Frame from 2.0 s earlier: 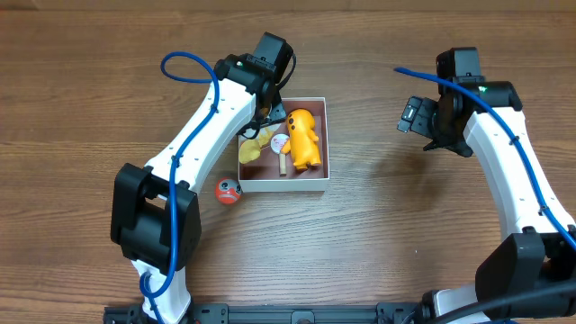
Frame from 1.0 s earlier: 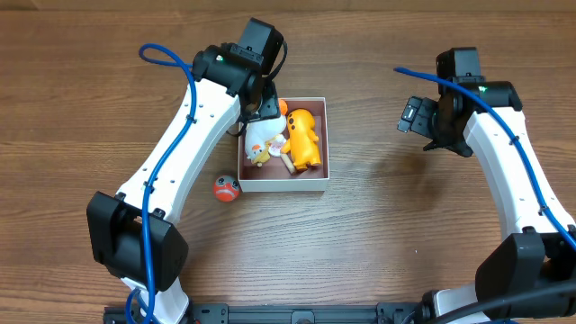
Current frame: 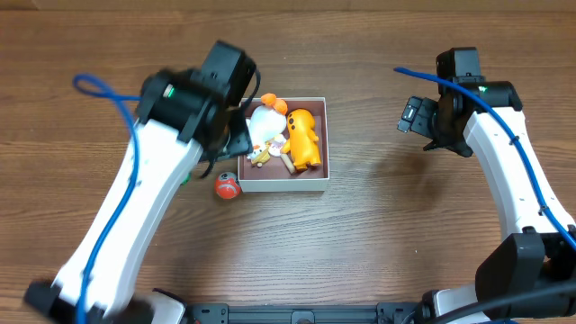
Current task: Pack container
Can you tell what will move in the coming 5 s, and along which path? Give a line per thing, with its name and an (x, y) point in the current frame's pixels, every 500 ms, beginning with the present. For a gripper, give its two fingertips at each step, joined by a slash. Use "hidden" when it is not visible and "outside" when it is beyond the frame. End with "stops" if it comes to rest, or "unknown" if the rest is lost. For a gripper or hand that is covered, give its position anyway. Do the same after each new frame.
red and grey toy ball: (228, 185) hidden hidden hidden hidden hidden hidden hidden (228, 188) (227, 188) (227, 156)
robot's left gripper: (201, 151)/(237, 141) (193, 195)/(229, 189) (206, 172)/(238, 192) (216, 166)/(246, 190) (220, 173)/(248, 201) (213, 179)/(236, 199) (215, 179)/(235, 198) (218, 181)/(235, 196) (218, 185)/(232, 197) (224, 191)/(225, 192) (215, 165)/(216, 166)

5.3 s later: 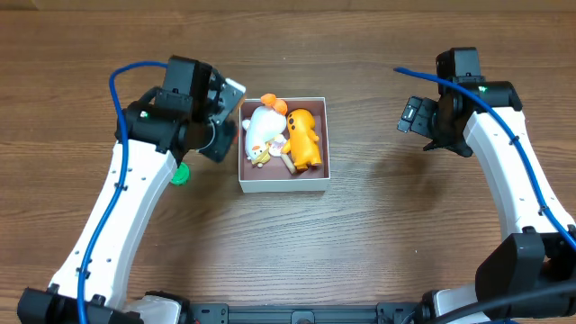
red and grey toy ball: (227, 132) (278, 124) (301, 140) hidden hidden (264, 172) (272, 172) (277, 172) stops
robot's left gripper: (224, 131)/(225, 132) (279, 121)/(281, 121) (295, 147)/(297, 147) (278, 165)/(279, 165) (260, 171)/(260, 171) (237, 148)/(250, 148) (149, 159)/(198, 140) (150, 186)/(191, 164) (152, 177)/(191, 156) (163, 185)/(201, 167) (171, 181)/(199, 170)

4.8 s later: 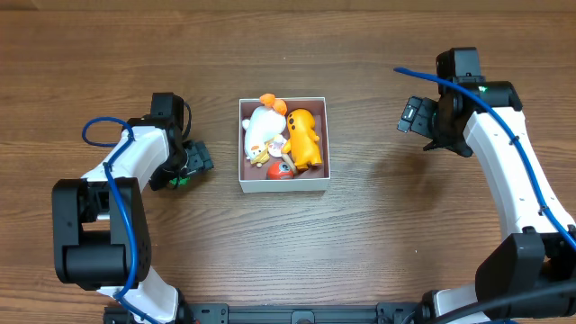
green plastic disc: (178, 174) (184, 173) (184, 169) (182, 144) (194, 116) hidden hidden hidden hidden (277, 150) (277, 150)
robot's left gripper: (168, 183)/(202, 168) (174, 180)/(197, 171) (176, 179)/(193, 173) (171, 148)/(190, 144) (203, 111)/(223, 109) (259, 110)/(279, 112) (267, 120)/(287, 121) (266, 135)/(285, 136) (269, 140)/(292, 143) (264, 136)/(287, 139) (252, 117)/(279, 118)

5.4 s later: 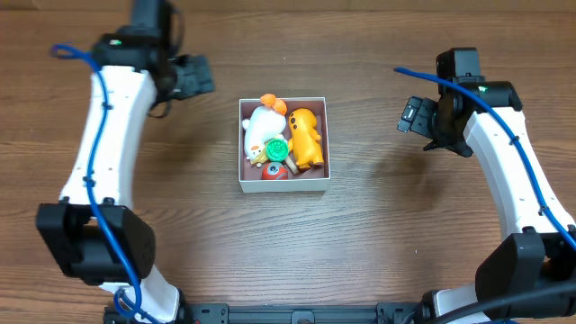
robot's left gripper: (162, 98)/(205, 82) (143, 106)/(186, 86) stops
robot's right gripper: (404, 131)/(449, 145) (404, 131)/(449, 145) (404, 131)/(449, 145) (401, 127)/(446, 140) (405, 139)/(460, 139) (513, 230)/(568, 220) (447, 173)/(495, 171) (426, 169)/(471, 172) (416, 174)/(459, 177) stops

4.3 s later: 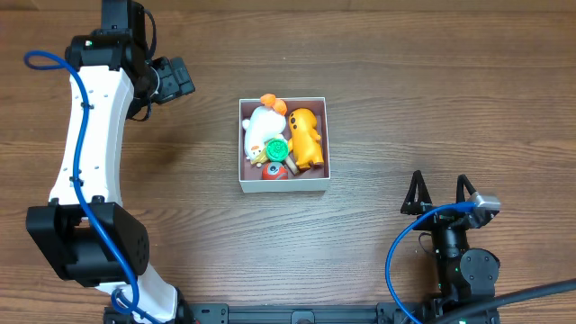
robot's left gripper: (143, 105)/(186, 86) (143, 105)/(186, 86) (143, 105)/(186, 86) (80, 95)/(138, 68) (4, 248)/(78, 230) (82, 247)/(137, 229) (114, 191)/(164, 178) (134, 191)/(181, 182) (132, 186)/(183, 185) stops

